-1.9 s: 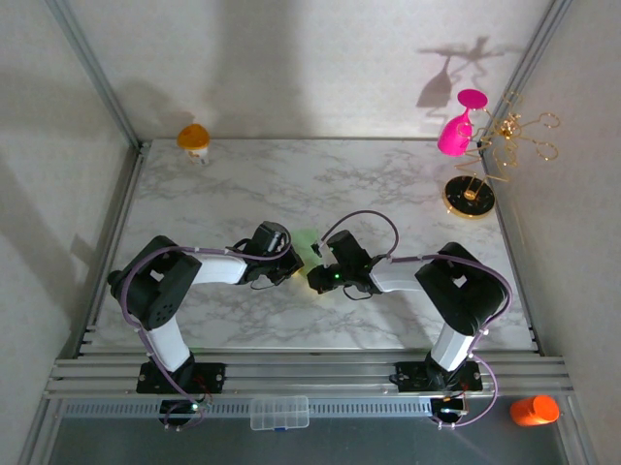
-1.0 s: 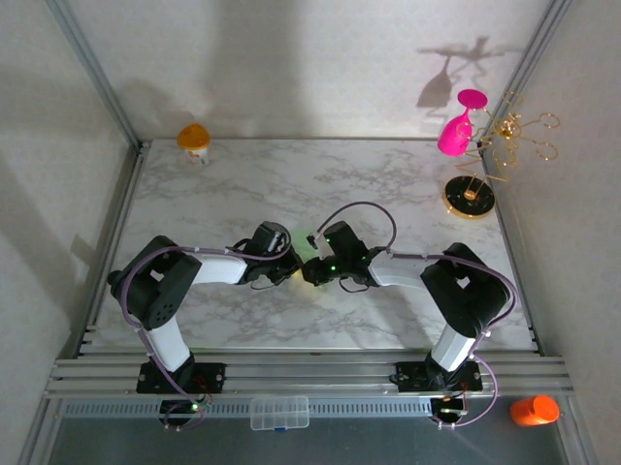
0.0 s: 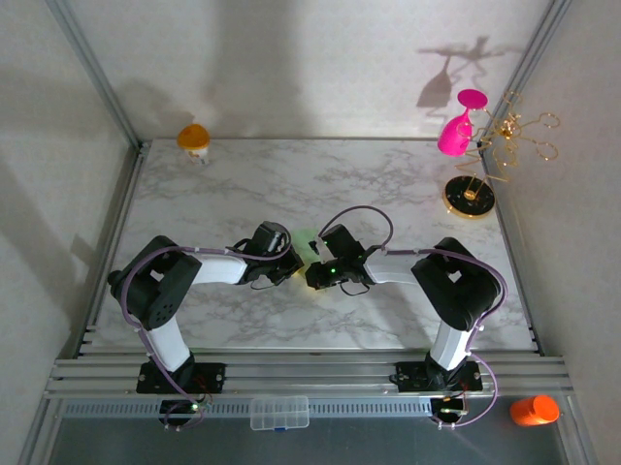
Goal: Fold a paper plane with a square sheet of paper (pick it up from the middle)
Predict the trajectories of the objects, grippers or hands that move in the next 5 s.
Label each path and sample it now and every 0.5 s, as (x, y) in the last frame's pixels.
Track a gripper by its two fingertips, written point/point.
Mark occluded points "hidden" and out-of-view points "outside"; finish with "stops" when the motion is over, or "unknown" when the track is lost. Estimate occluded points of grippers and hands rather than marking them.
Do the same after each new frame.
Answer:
robot's left gripper: (301, 266)/(301, 266) (300, 267)/(300, 266) (301, 266)/(301, 266) (301, 266)/(301, 266) (304, 263)/(306, 262) (307, 269)/(308, 269) (304, 269)/(305, 268) (283, 255)/(283, 255) (284, 241)/(285, 240) (293, 258)/(294, 258) (293, 258)/(293, 258)
robot's right gripper: (308, 281)/(309, 281) (314, 289)/(316, 288) (314, 281)/(315, 281) (313, 282)/(315, 282) (313, 282)/(314, 282) (313, 282)/(314, 282) (314, 282)/(315, 282) (313, 281)/(314, 281) (310, 279)/(312, 279) (309, 278)/(310, 278) (302, 269)/(303, 269)

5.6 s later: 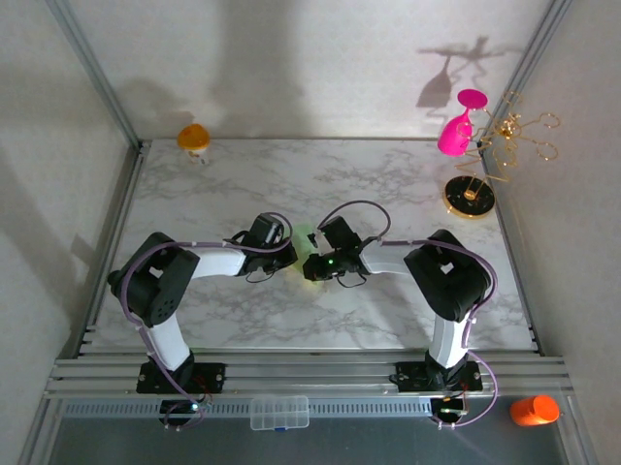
robot's left gripper: (293, 258)/(294, 257) (293, 257)/(294, 257) (291, 251)/(297, 248) (264, 239)/(276, 229) (267, 252)/(277, 242) (273, 254)/(279, 248) (279, 255)/(283, 252) (282, 255)/(285, 253) (286, 254)/(288, 251) (288, 253)/(288, 253) (287, 244)/(288, 244)
robot's right gripper: (305, 276)/(306, 276) (312, 284)/(313, 284) (315, 258)/(320, 258) (307, 243)/(317, 243) (306, 250)/(311, 250) (309, 249)/(311, 249) (311, 252)/(313, 252) (311, 251)/(313, 251) (311, 252)/(313, 252) (308, 250)/(314, 251) (320, 231)/(336, 227)

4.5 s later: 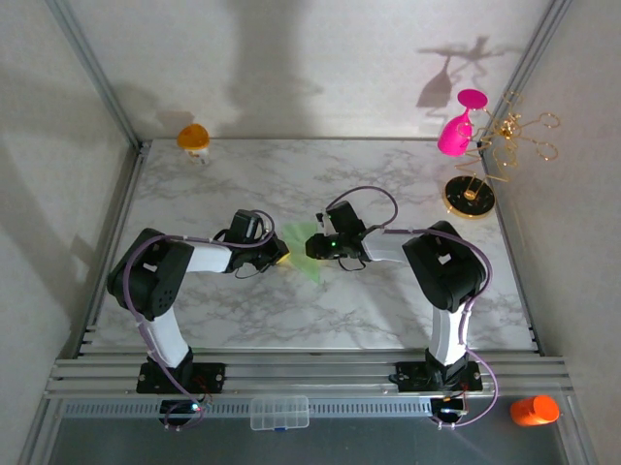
robot's left gripper: (288, 253)/(288, 253) (287, 245)/(288, 244) (294, 242)/(294, 242) (298, 243)/(298, 243) (298, 244)/(298, 244) (297, 246)/(298, 245) (283, 241)/(288, 235) (268, 245)/(272, 238) (266, 258)/(269, 254) (281, 259)/(282, 258) (284, 259)/(286, 257)
robot's right gripper: (308, 251)/(314, 251) (320, 231)/(336, 227) (304, 256)/(317, 247) (312, 269)/(322, 262) (313, 267)/(321, 262) (313, 264)/(317, 262) (310, 267)/(312, 266) stops

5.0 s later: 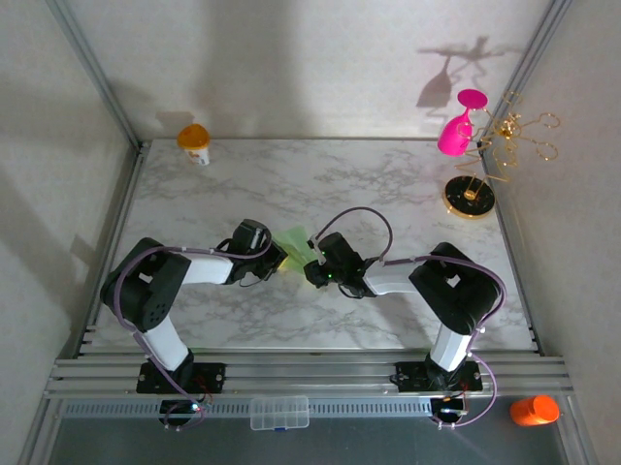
robot's left gripper: (284, 259)/(286, 257) (284, 259)/(285, 258) (284, 259)/(285, 258) (284, 259)/(285, 258) (284, 259)/(285, 258) (284, 259)/(285, 258) (283, 258)/(284, 256) (283, 250)/(286, 246) (287, 253)/(292, 247) (292, 255)/(299, 249) (292, 254)/(300, 248)

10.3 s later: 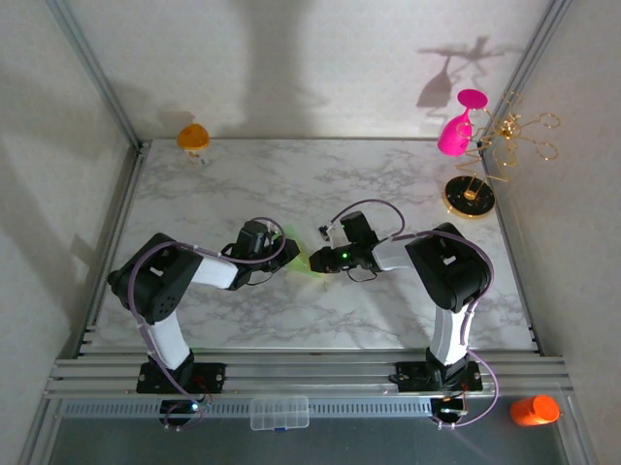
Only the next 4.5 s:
robot's right gripper: (308, 268)/(310, 268) (308, 268)/(310, 268) (308, 268)/(310, 268) (306, 267)/(311, 267) (308, 254)/(312, 254) (307, 263)/(308, 263) (309, 266)/(309, 266) stops

